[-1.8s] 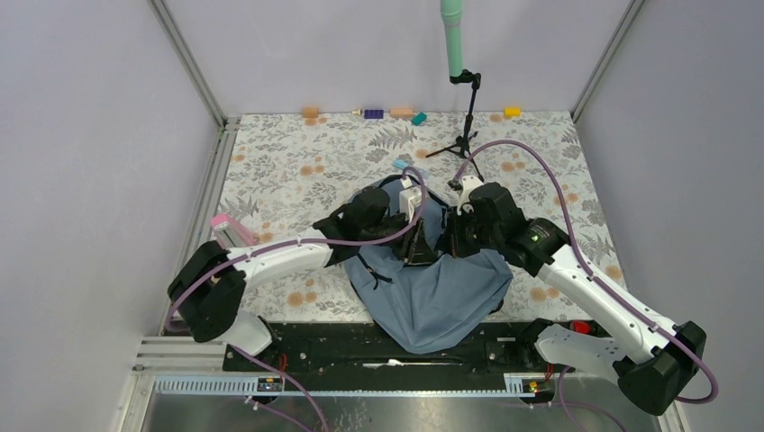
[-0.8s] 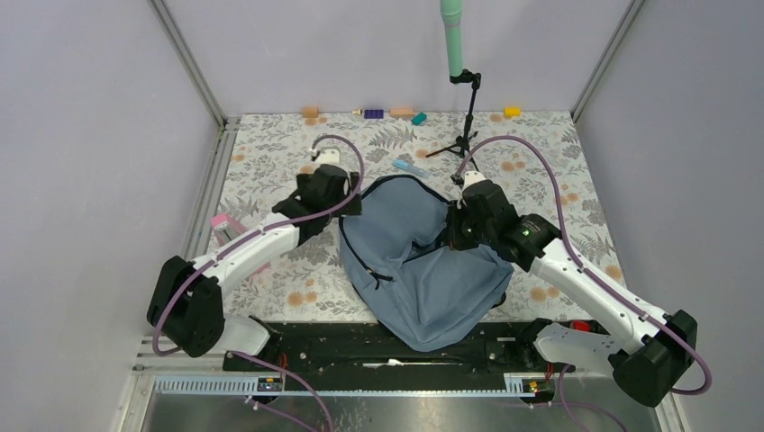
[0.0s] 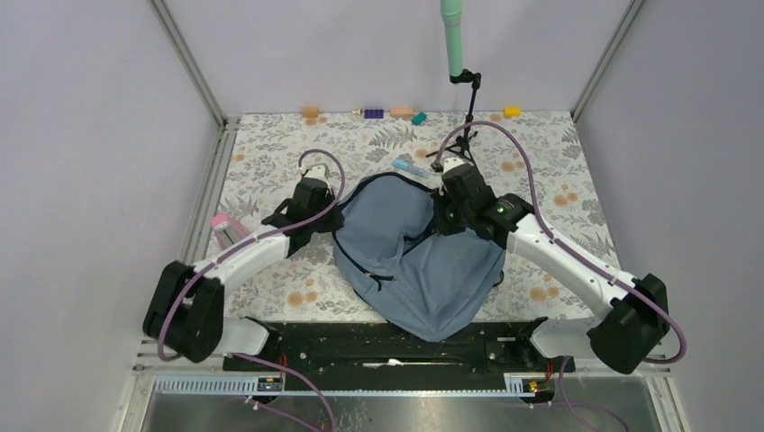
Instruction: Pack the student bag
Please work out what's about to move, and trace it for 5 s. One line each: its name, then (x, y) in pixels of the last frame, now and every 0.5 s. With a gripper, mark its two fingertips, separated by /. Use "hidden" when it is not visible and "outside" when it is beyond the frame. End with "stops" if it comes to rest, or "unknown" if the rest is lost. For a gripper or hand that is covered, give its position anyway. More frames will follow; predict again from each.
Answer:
blue-grey backpack: (418, 257) (409, 250) (406, 247) (406, 247) (399, 249) (387, 252) (384, 251) (381, 251) (378, 250) stops
robot's left gripper: (343, 219)/(343, 219) (317, 252)/(343, 246) (362, 222)/(390, 225) (393, 231)/(404, 233) (380, 224)/(380, 224) (373, 222)/(373, 222) (371, 222)/(371, 222) (365, 221)/(365, 221) stops
robot's right gripper: (433, 224)/(433, 224) (418, 204)/(418, 204) (417, 206)/(417, 206) (419, 207)/(419, 207) (434, 214)/(434, 214) (423, 218)/(440, 213) (463, 217)/(498, 220) (527, 251)/(556, 274) (571, 285)/(582, 320) (581, 307)/(582, 338) (586, 314)/(585, 342)

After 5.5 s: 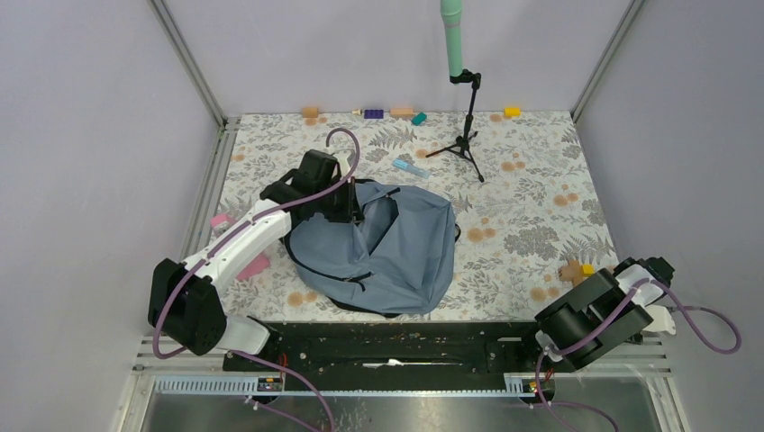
red and black stamp: hidden hidden (586, 326) hidden hidden hidden hidden (567, 295) (547, 262) (491, 215) (418, 192)
robot's right gripper: (590, 315)/(590, 338) (595, 325)/(595, 326) (597, 320)/(598, 329) (607, 302)/(612, 329) (604, 315)/(606, 343) (605, 321)/(605, 340) (600, 320)/(601, 335) (598, 299)/(597, 314) (559, 257)/(563, 271) (509, 196)/(518, 209) (408, 159)/(422, 166)

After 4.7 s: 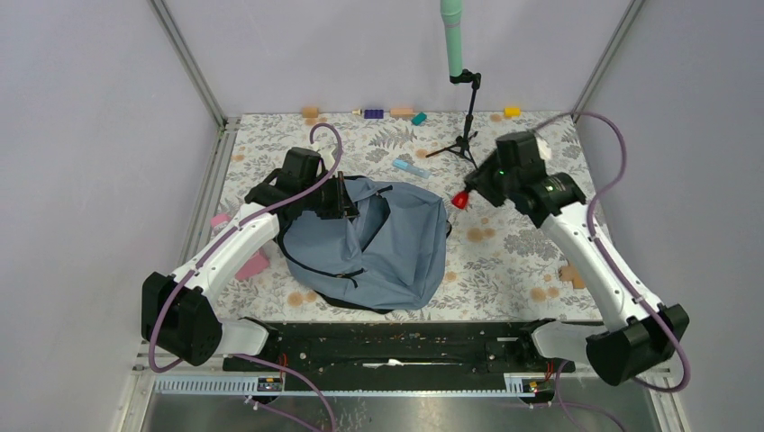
blue-grey backpack: (363, 245) (363, 245) (361, 244) (361, 243) (353, 241) (339, 238) (330, 234) (326, 232) stops
red and black stamp: (462, 198) (386, 187) (376, 215) hidden hidden hidden hidden hidden hidden hidden hidden
pink wedge-shaped case: (241, 246) (241, 246) (241, 246) (241, 246) (238, 247) (234, 248) (229, 249) stops
robot's left gripper: (358, 212)/(358, 212) (356, 212)/(356, 212) (355, 211)/(355, 211) (354, 210)/(354, 210) (353, 210)/(353, 210) (333, 205)/(333, 205) (313, 200)/(313, 200) stops
robot's right gripper: (468, 177)/(479, 188) (383, 167)/(398, 171) (358, 192)/(373, 191) (369, 211)/(385, 207) (359, 215)/(387, 205) (375, 189)/(412, 179) (423, 178)/(458, 177) (412, 168)/(440, 166) (411, 173)/(437, 171) (405, 171)/(429, 174) (404, 166)/(430, 173)

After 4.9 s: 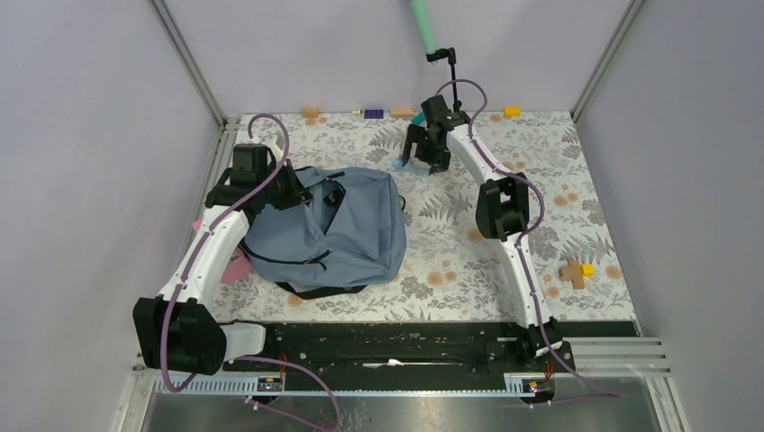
light blue highlighter: (411, 168) (408, 169) (408, 169) (408, 168) (407, 173) (403, 173) hidden hidden hidden (407, 178) (428, 207)
robot's right gripper: (404, 166)/(429, 173) (402, 170)/(426, 177) (416, 164)/(441, 175) (403, 155)/(425, 170) (395, 168)/(416, 179) (407, 188)/(422, 190) (402, 182)/(422, 182) (398, 184)/(418, 184) (396, 184)/(408, 185) (399, 184)/(406, 184) (423, 215)/(430, 216)

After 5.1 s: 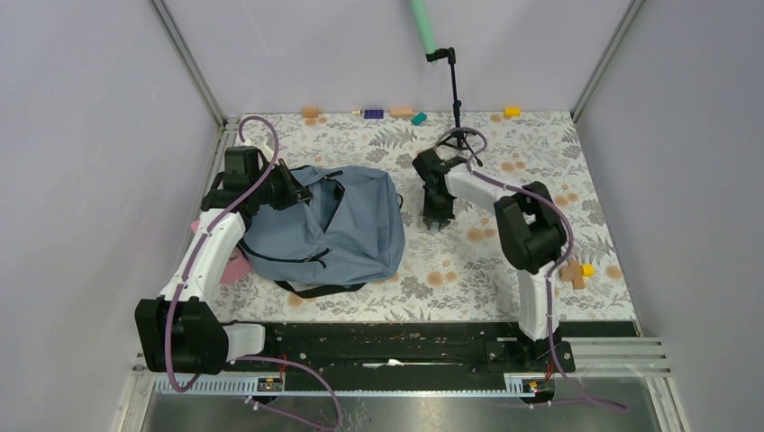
blue-grey backpack: (322, 229) (322, 229) (323, 229) (329, 232) (341, 238) (341, 239) (341, 239) (341, 239) (342, 240) (350, 246) (357, 253)
light blue highlighter: (436, 217) (440, 240) (440, 249) (438, 251) (421, 241) (360, 244) (342, 234) (346, 230) (350, 227) hidden hidden
robot's left gripper: (311, 194)/(311, 194) (312, 194)/(312, 194) (312, 193)/(313, 193) (330, 198)/(331, 198) (341, 207)/(341, 207) (341, 208)/(341, 208) (340, 208)/(340, 208) (339, 208)/(339, 208) (339, 208)/(339, 208) (340, 209)/(340, 209) (367, 230)/(367, 230)
robot's right gripper: (431, 228)/(438, 228) (433, 265)/(448, 265) (435, 258)/(448, 257) (443, 262)/(449, 262) (420, 256)/(427, 257) (350, 254)/(357, 256) (337, 234)/(343, 237) (348, 219)/(354, 224) (347, 209)/(363, 220) (351, 202)/(379, 207) (396, 220)/(419, 218)

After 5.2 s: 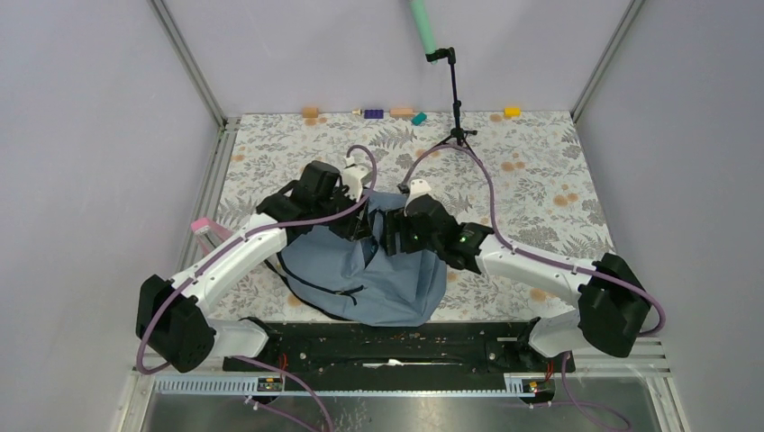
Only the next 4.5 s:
robot's left gripper: (364, 229)/(372, 234) (344, 198)/(373, 205) (354, 213)/(383, 216) (364, 223)/(367, 224) (360, 224)/(364, 224) (351, 191)/(378, 194) (362, 207)/(385, 207) (376, 206)/(385, 206) stops
robot's right gripper: (381, 241)/(406, 234) (401, 221)/(429, 213) (388, 206)/(407, 201) (380, 216)/(390, 213) (380, 217)/(380, 217) (386, 209)/(386, 209) (386, 216)/(386, 216) (384, 217)/(384, 217) (383, 220)/(383, 220) (372, 237)/(372, 237)

